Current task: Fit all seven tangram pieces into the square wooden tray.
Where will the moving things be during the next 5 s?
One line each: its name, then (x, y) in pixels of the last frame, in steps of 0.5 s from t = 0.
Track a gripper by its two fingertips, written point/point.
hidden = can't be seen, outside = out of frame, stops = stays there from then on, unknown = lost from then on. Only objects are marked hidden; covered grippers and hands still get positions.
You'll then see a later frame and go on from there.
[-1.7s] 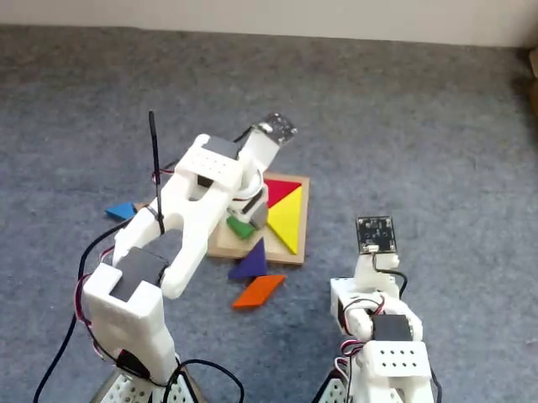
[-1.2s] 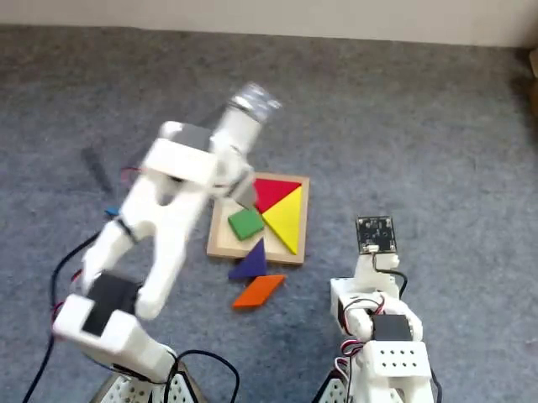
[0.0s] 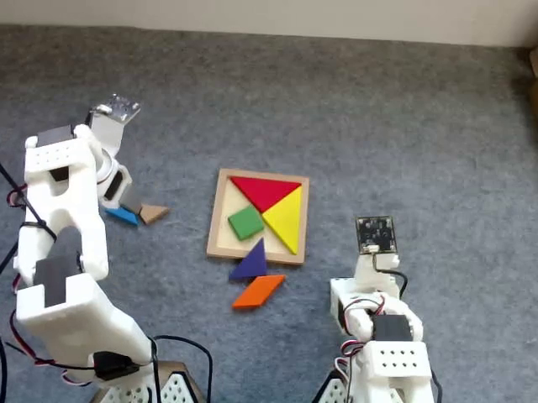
small blue triangle: (124, 212) (124, 212) (124, 212) (119, 215) (115, 215) (113, 202) hidden hidden (232, 204) hidden hidden
left gripper: (109, 204)/(136, 214) (107, 214)/(137, 209) (105, 224)/(137, 204) (105, 225)/(130, 207) (105, 221)/(122, 208) (116, 205)/(133, 199) (179, 200)/(195, 202) (218, 197)/(233, 203) (221, 197)/(243, 206) (231, 215)/(247, 226) (212, 207)/(228, 218)

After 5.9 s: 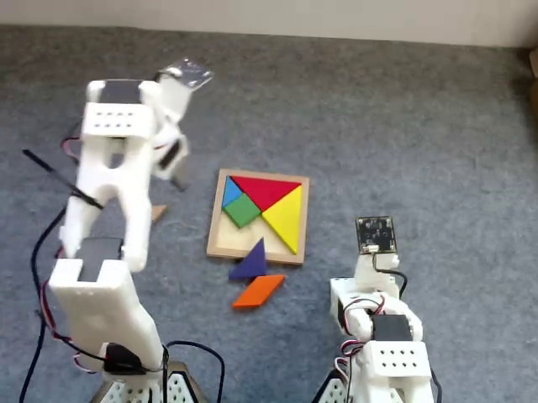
small brown triangle: (150, 214) (150, 214) (150, 214) (123, 211) (124, 212) (120, 212) (116, 211) (117, 207) (118, 209) (125, 219) (147, 224)
left gripper: (165, 179)/(182, 190) (140, 210)/(155, 225) (141, 212)/(154, 227) (129, 204)/(138, 215) (110, 195)/(145, 203) (104, 222)/(141, 213) (113, 228)/(133, 211) (109, 224)/(116, 197) (106, 241)/(130, 196) (104, 222)/(118, 210) (145, 202)/(157, 196)

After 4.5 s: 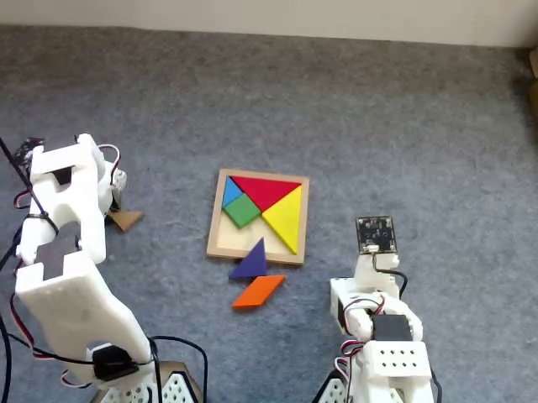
small brown triangle: (125, 219) (147, 224) (147, 224) (147, 224) (147, 224) (149, 224) (151, 222) (156, 217) (166, 214) (200, 220) (235, 226)
left gripper: (104, 222)/(118, 210) (145, 202)/(157, 196) (177, 181)/(190, 180) (142, 202)/(181, 188) (128, 224)/(185, 203) (134, 233)/(182, 219) (139, 226)/(174, 220) (143, 220)/(171, 216) (154, 216)/(176, 215) (191, 217)/(206, 224) (229, 218)/(236, 232)

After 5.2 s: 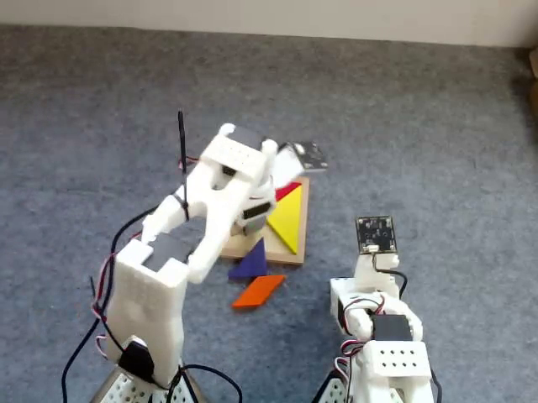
small brown triangle: (249, 228) (255, 231) (258, 235) (260, 236) (261, 234) (261, 233) hidden hidden hidden hidden hidden
left gripper: (244, 218)/(248, 236) (253, 223)/(258, 241) (256, 227)/(262, 252) (251, 222)/(257, 241) (250, 221)/(254, 233) (252, 226)/(256, 238) (251, 226)/(256, 237) (250, 225)/(256, 236) (249, 225)/(256, 235) (248, 256)/(259, 275) (247, 288)/(262, 314)

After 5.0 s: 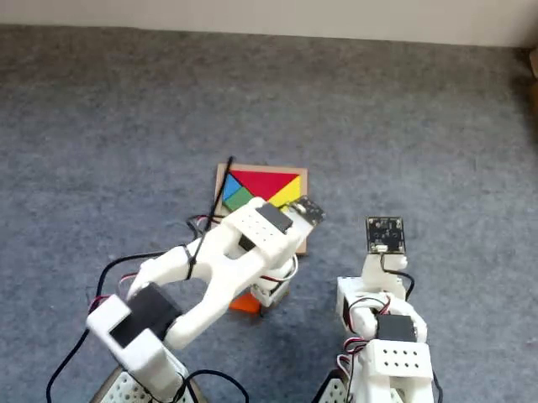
orange parallelogram: (257, 299) (249, 275) (242, 251) (240, 230) (254, 233) (254, 233) (259, 233) (267, 234) stops
left gripper: (247, 288)/(262, 314) (242, 266)/(258, 287) (238, 243)/(255, 260) (235, 221)/(255, 235) (231, 217)/(255, 226) (226, 219)/(240, 227) (237, 227)/(247, 234) (262, 231)/(273, 239) (270, 241)/(281, 251) (265, 255)/(275, 267) (259, 268)/(268, 284)

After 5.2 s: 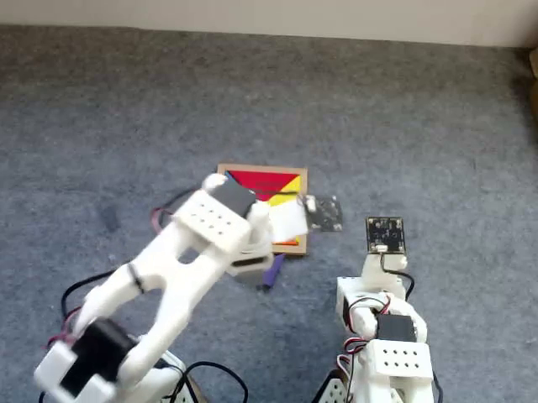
left gripper: (257, 274)/(266, 290) (185, 270)/(202, 280) (126, 271)/(148, 276) (116, 288)/(133, 290) (111, 290)/(126, 289) stops
right gripper: (377, 301)/(366, 301) (382, 292)/(370, 295) (377, 281)/(367, 287) (332, 263)/(326, 275) (280, 269)/(281, 290) (268, 265)/(271, 288) (260, 261)/(264, 285) stops

